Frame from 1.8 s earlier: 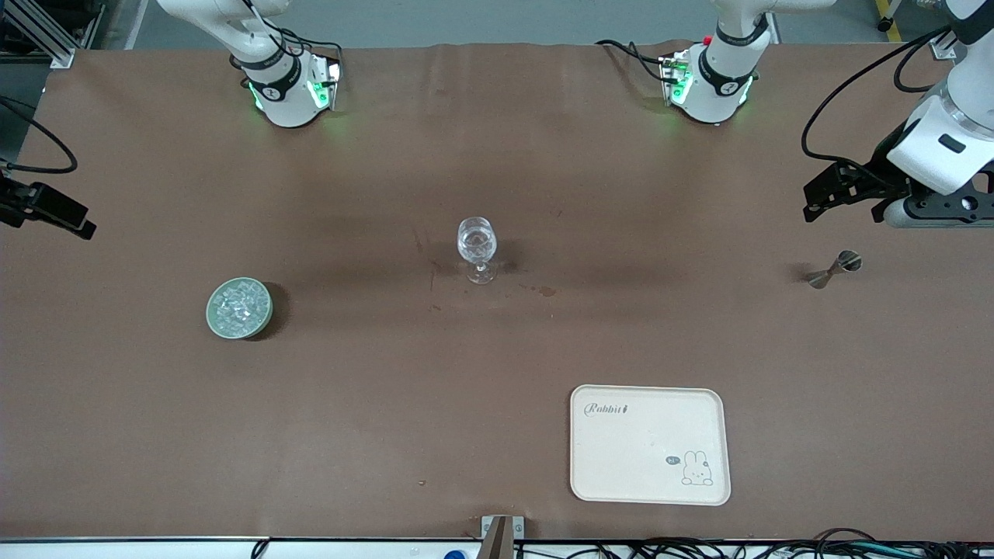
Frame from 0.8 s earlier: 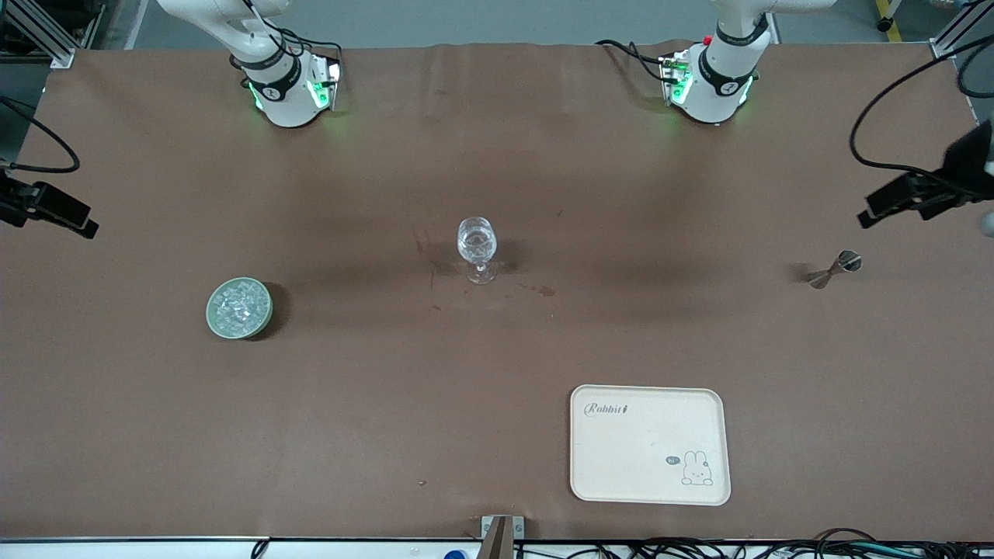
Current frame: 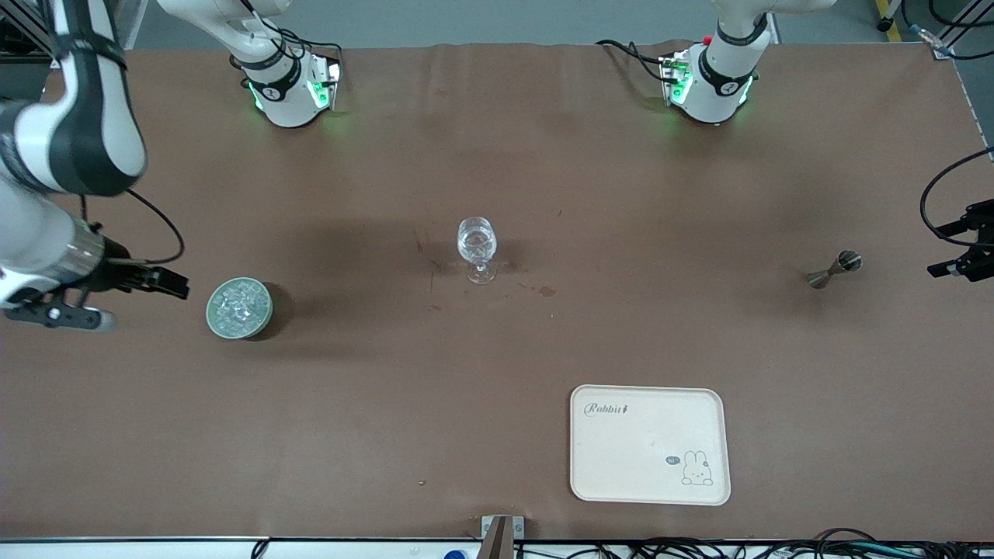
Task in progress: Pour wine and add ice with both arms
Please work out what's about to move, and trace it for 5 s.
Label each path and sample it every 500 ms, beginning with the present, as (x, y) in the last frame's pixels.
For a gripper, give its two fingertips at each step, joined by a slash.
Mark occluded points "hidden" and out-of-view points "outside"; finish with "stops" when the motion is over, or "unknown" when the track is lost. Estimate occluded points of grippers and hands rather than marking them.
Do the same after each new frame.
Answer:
clear ice cube: (248, 307) (248, 307) (248, 307) (248, 307) (248, 307) (248, 307) (248, 307) (248, 307) (240, 310) (196, 314) (123, 289)
robot's left gripper: (930, 273)/(934, 237) (903, 290)/(895, 251) (887, 290)/(877, 252) (846, 290)/(838, 254) (837, 288)/(827, 253) (829, 286)/(818, 254) (834, 289)/(822, 260) (836, 288)/(823, 258) (832, 285)/(822, 262) (827, 279)/(824, 270) (834, 273)/(830, 264)
robot's right gripper: (134, 288)/(185, 294) (194, 310)/(236, 315) (211, 305)/(246, 308) (222, 306)/(250, 309) (225, 307)/(250, 309) (228, 307)/(250, 309) (230, 307)/(249, 309) (235, 308)/(245, 309) (233, 309)/(243, 310) (191, 315)/(202, 317) (116, 292)/(130, 293)

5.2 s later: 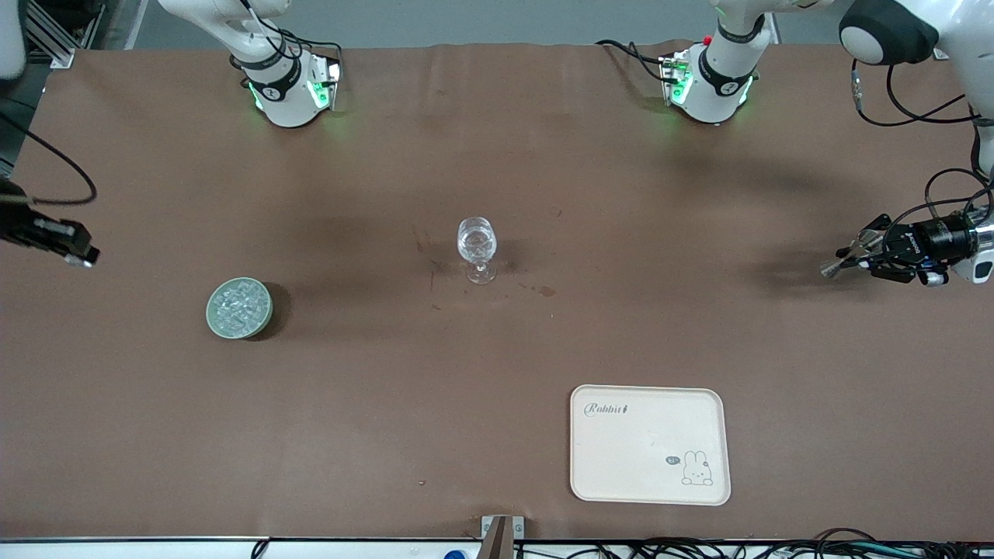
steel jigger: (850, 255) (825, 240) (762, 220) (670, 213) (589, 217) (535, 232) (519, 242) (515, 243) stops
clear ice cube: (85, 262) (53, 219) stops
robot's left gripper: (841, 264)/(837, 255) (819, 248)/(817, 237) (752, 228)/(753, 218) (653, 217)/(658, 208) (574, 226)/(579, 216) (528, 240)/(532, 230) (514, 258)/(517, 248) (509, 252)/(513, 243) (505, 252)/(509, 243) stops
robot's right gripper: (80, 254)/(94, 256) (46, 211)/(61, 213) (51, 213)/(66, 215) stops

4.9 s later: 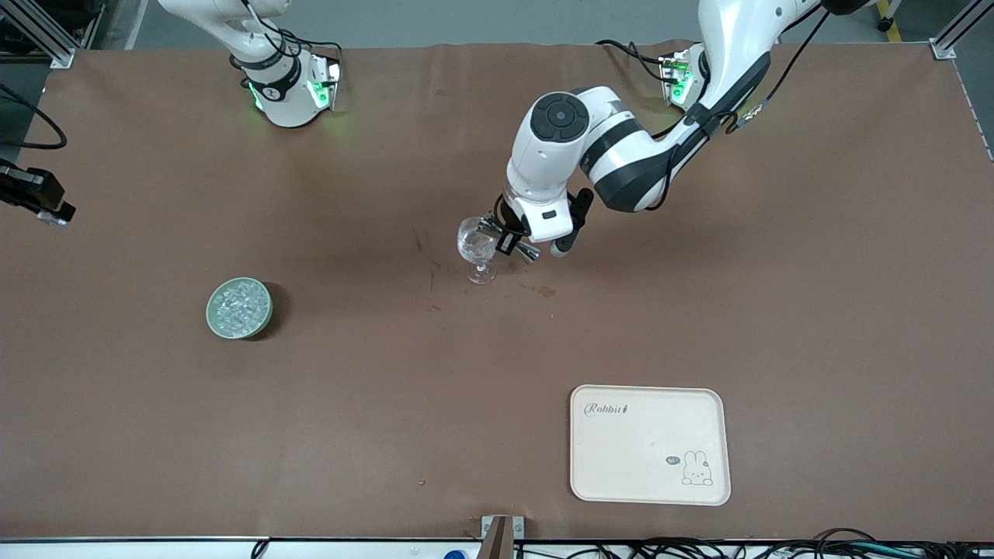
steel jigger: (511, 241) (501, 234) (526, 253) (607, 319) (652, 389) (658, 425) (654, 432) stops
clear ice cube: (61, 220) (68, 217) (170, 211) (330, 204) (436, 215) (477, 235) (483, 241) stops
robot's left gripper: (506, 246)/(511, 238) (497, 240)/(501, 230) (531, 268)/(534, 257) (602, 328)/(601, 316) (644, 405)/(641, 392) (654, 436)/(649, 425) (649, 442)/(643, 433) (662, 457)/(642, 425) (688, 456)/(661, 414) (698, 436)/(685, 390) (746, 429)/(753, 386)
robot's right gripper: (55, 213)/(70, 215) (61, 209)/(76, 212) (169, 198)/(183, 202) (325, 193)/(337, 198) (425, 211)/(437, 216) (454, 224)/(465, 229) (462, 229)/(473, 234) (464, 230)/(474, 235) (464, 231)/(475, 235) (458, 228)/(481, 238) (428, 231)/(469, 252)

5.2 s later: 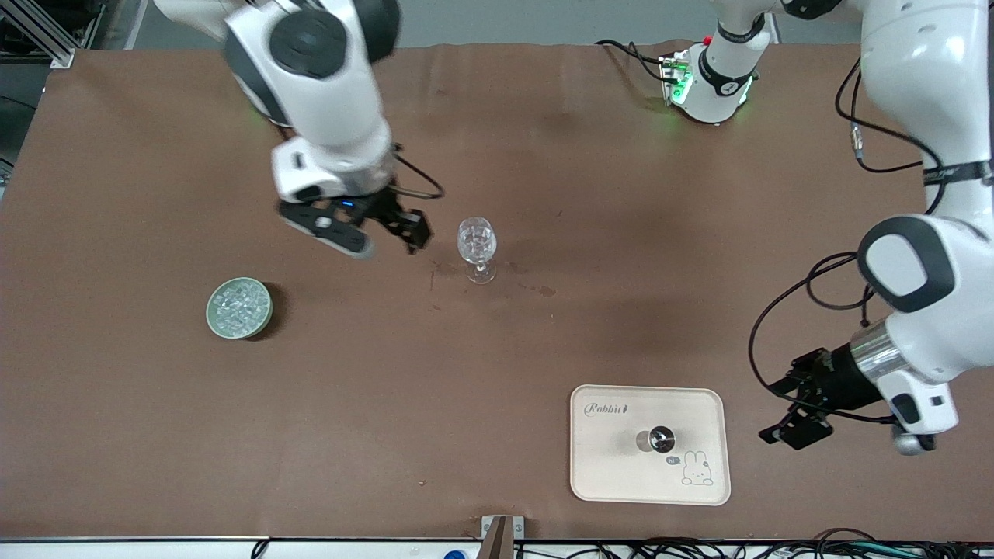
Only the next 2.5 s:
robot's left gripper: (765, 437)/(772, 394) (808, 362)/(847, 340) (845, 279)/(907, 279) (818, 217)/(882, 220) (805, 221)/(868, 223) (804, 235)/(867, 238)
robot's right gripper: (363, 224)/(412, 248) (180, 228)/(239, 253) (45, 219)/(111, 236) (11, 217)/(82, 229) stops

